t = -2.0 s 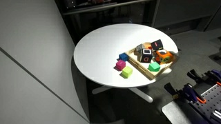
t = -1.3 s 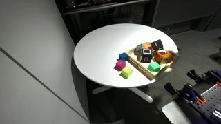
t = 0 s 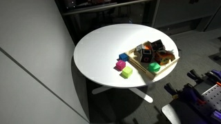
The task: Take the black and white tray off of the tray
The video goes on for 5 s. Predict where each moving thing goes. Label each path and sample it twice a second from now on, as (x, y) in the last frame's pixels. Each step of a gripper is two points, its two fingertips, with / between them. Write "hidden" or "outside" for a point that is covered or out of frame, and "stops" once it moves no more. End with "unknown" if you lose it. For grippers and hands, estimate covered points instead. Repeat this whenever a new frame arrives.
black robot gripper: (191, 4)/(196, 2) (180, 8)/(186, 5) (172, 11)/(180, 8) (166, 16)/(175, 13) (160, 26)/(169, 22) (159, 34)/(168, 30) (159, 35)/(167, 30) (158, 36)/(167, 31) (156, 39)/(165, 34) (153, 43)/(163, 38) (153, 45)/(164, 41)

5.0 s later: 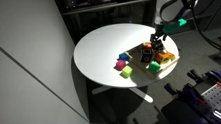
black and white patterned cube: (157, 45) (157, 46) (158, 46) (160, 40) (167, 38) (172, 38) (171, 42) (170, 45) (165, 47) stops
black robot gripper: (153, 45)/(164, 41) (154, 46)/(162, 42) (155, 45)/(161, 42) (158, 40)/(163, 36) (165, 38)/(170, 35) (170, 37)/(176, 35) (169, 39)/(176, 36) (168, 40)/(177, 38) (164, 42)/(173, 38) (163, 42)/(171, 38) (167, 41)/(175, 37)

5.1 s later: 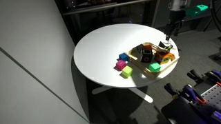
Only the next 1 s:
black robot gripper: (167, 40)/(175, 36) (173, 38)/(181, 33) (174, 34)/(183, 29)

